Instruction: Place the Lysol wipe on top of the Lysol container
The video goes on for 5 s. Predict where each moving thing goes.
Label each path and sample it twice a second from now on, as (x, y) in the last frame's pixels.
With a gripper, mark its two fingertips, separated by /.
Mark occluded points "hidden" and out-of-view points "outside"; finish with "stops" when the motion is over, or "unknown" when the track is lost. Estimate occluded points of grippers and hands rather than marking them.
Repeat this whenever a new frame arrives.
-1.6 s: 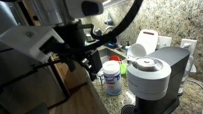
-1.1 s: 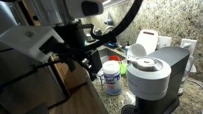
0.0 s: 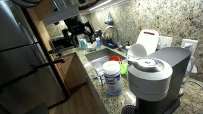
gripper: (92, 43)/(78, 47) (96, 42)/(83, 46) (97, 48)/(85, 51) (98, 50)/(87, 53) (101, 54)/(92, 58) (105, 57)/(96, 61) (110, 58)/(101, 62) (113, 59)/(104, 64) (114, 62)/(106, 66) (112, 63)/(109, 64) (111, 62)/(110, 62)

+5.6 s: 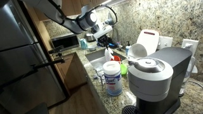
white Lysol wipe: (109, 55) (107, 57) (106, 59) (104, 61) (104, 63) (103, 64) (104, 63) (105, 61) (105, 61) (107, 61) (111, 62)
gripper: (108, 49)/(108, 49) (107, 46)/(107, 46) (105, 51)/(105, 51) (104, 59)/(104, 59) (104, 63)/(103, 64) (102, 59)/(102, 59) (104, 58)/(104, 58) (106, 56)/(106, 56) (106, 56)/(106, 56) (109, 57)/(108, 57) (115, 58)/(114, 58)

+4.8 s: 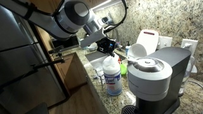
white Lysol wipe: (111, 61) (111, 63) (111, 65) (111, 66) (112, 66) (113, 65) (114, 65) (114, 65) (113, 65) stops
gripper: (114, 57)/(113, 57) (114, 61)/(114, 61) (111, 66)/(110, 66) (112, 68)/(112, 68) (114, 68)/(114, 68) (117, 67)/(114, 68) (119, 67)/(113, 68) (121, 66)/(115, 67) (116, 66)/(110, 66) (115, 67)/(108, 67) (116, 67)/(110, 67)

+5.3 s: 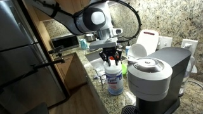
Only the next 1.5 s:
gripper: (117, 66)/(110, 66) (119, 62)/(112, 62) (119, 54)/(112, 56) (116, 53)/(109, 54)

